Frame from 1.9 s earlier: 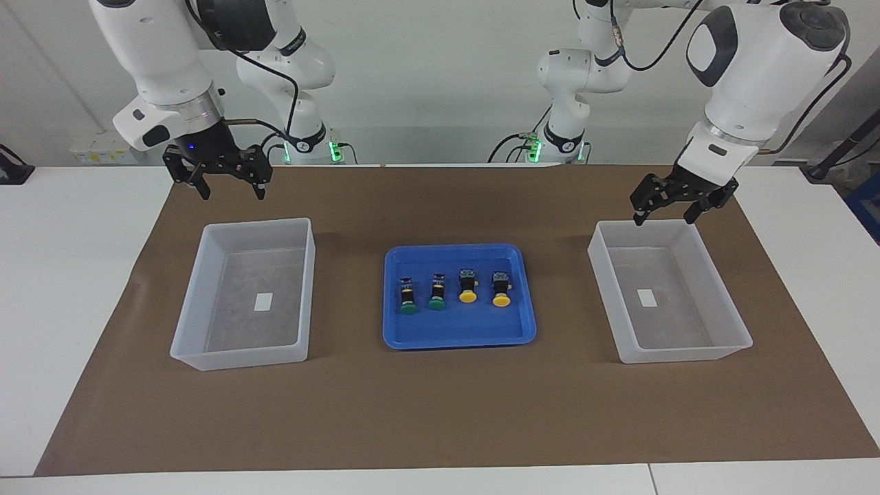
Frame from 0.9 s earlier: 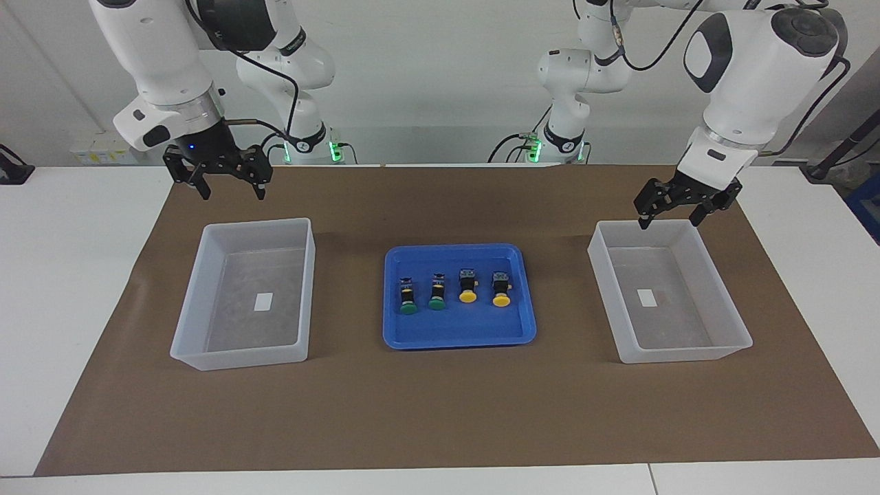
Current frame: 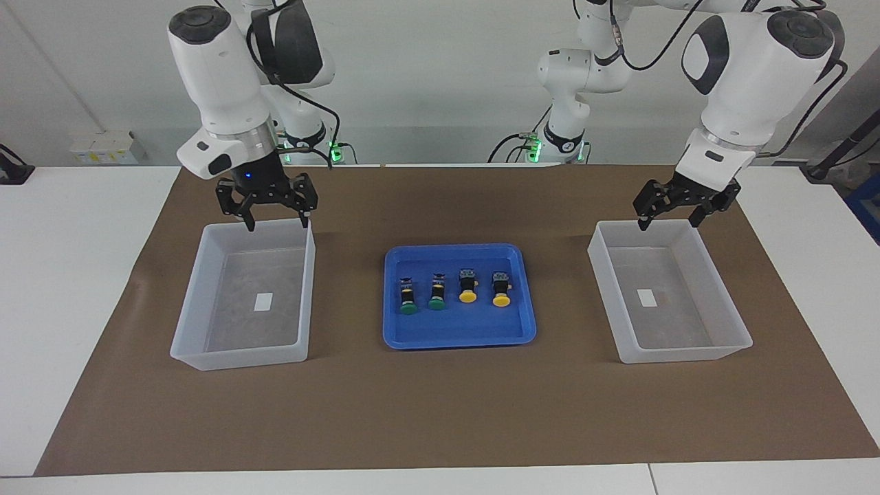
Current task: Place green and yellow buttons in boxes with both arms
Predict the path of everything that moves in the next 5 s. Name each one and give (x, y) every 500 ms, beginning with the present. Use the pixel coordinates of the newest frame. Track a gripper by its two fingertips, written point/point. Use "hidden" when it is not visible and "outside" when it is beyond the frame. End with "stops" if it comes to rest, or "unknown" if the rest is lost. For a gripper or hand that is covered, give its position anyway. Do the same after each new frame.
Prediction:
green push button: (407, 296) (407, 296) (407, 296) (407, 296) (407, 296) (408, 296) (407, 297) (389, 297) (325, 294) (269, 301) (256, 327)
robot's left gripper: (645, 226)/(692, 223) (638, 227)/(685, 224) (638, 227)/(685, 224) (638, 227)/(685, 224) (624, 228)/(671, 227) (561, 250)/(604, 249) (527, 269)/(567, 268) (493, 292)/(531, 291) (487, 300)/(523, 300) (479, 298)/(515, 299) (477, 298)/(512, 299)
robot's right gripper: (254, 228)/(303, 225) (319, 263)/(365, 258) (356, 284)/(398, 278) (372, 293)/(412, 286) (385, 294)/(422, 285) (395, 294)/(423, 288) (403, 295)/(415, 293) (390, 296)/(403, 293) (317, 289)/(332, 288) (258, 295)/(274, 295) (251, 325)/(265, 325)

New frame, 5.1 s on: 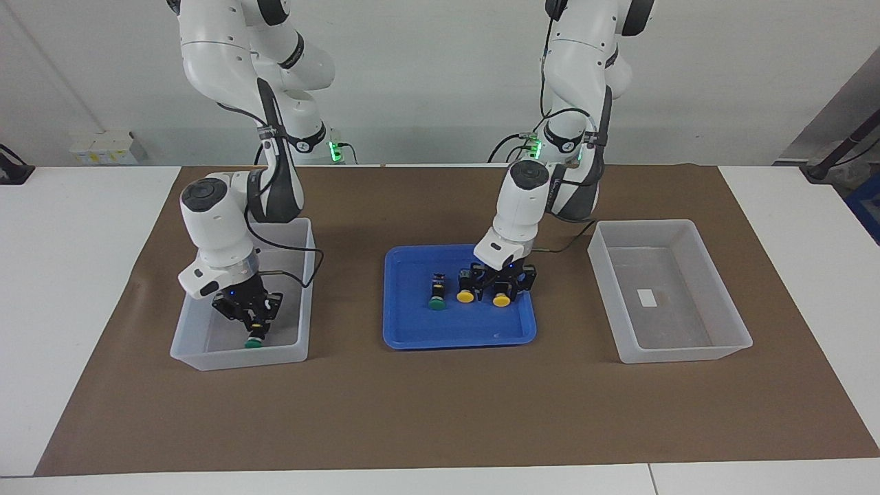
green push button: (437, 292) (437, 292) (437, 292) (437, 292) (437, 292) (437, 292) (436, 292) (432, 292) (413, 294) (353, 298) (283, 302)
yellow push button: (500, 289) (498, 290) (501, 293) (530, 296) (621, 289) (646, 291) (646, 299) (640, 308) stops
robot's left gripper: (479, 299)/(511, 300) (490, 302)/(503, 302) (491, 304)/(504, 304) (523, 308)/(537, 307) (614, 297)/(629, 296) (654, 299)/(669, 298) (636, 308)/(649, 307) (631, 307)/(660, 306) (643, 308)/(676, 306) (585, 307)/(617, 308) (504, 302)/(536, 303)
robot's right gripper: (251, 328)/(265, 328) (245, 331)/(263, 331) (227, 313)/(271, 312) (261, 285)/(307, 285) (343, 278)/(386, 278) (383, 290)/(424, 292) (410, 294)/(449, 297) (417, 297)/(443, 299) (415, 303)/(429, 304) (348, 305)/(363, 306) (267, 306)/(284, 305)

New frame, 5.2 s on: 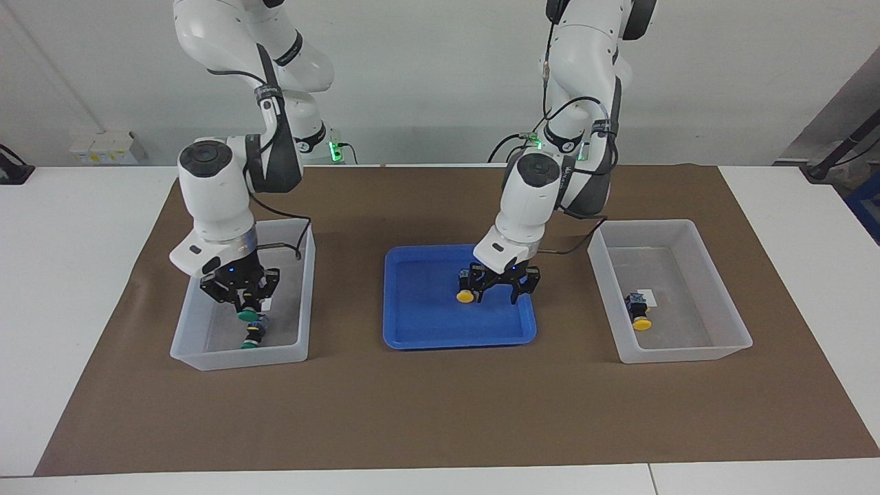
green push button: (249, 304) (239, 318) (236, 329) (239, 334) stops
yellow push button: (466, 286) (466, 286) (466, 286) (466, 286) (469, 286) (481, 290) (552, 297) (649, 298) (683, 294) (668, 294) (662, 297)
robot's left gripper: (480, 301)/(511, 302) (460, 294)/(490, 297) (453, 290)/(480, 292) (453, 291)/(475, 292) (458, 292)/(471, 293) (467, 297)/(480, 297) (543, 304)/(557, 303) (642, 303)/(657, 302) (677, 300)/(690, 299) (661, 301)/(673, 299) (655, 301)/(685, 299)
robot's right gripper: (240, 311)/(257, 309) (224, 326)/(240, 325) (227, 334)/(243, 332) (232, 340)/(248, 338) (225, 340)/(259, 336) (209, 332)/(256, 327) (225, 293)/(274, 291) (225, 266)/(277, 267) (222, 249)/(275, 249) (218, 222)/(271, 224) (214, 209)/(267, 212)

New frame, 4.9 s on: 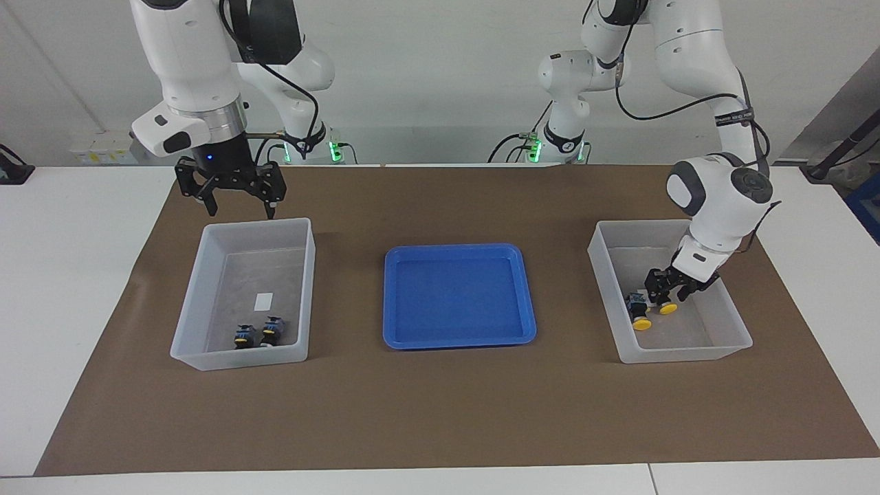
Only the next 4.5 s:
robot's left gripper: (654, 301)/(680, 299) (666, 287)/(699, 288) (654, 248)/(692, 250) (662, 210)/(703, 212) (651, 211)/(694, 214) (666, 201)/(711, 203) stops
robot's right gripper: (215, 212)/(268, 215) (208, 191)/(260, 195) (211, 186)/(262, 189) (215, 191)/(265, 192) (215, 191)/(265, 192) (208, 194)/(258, 195) (197, 193)/(246, 196) stops

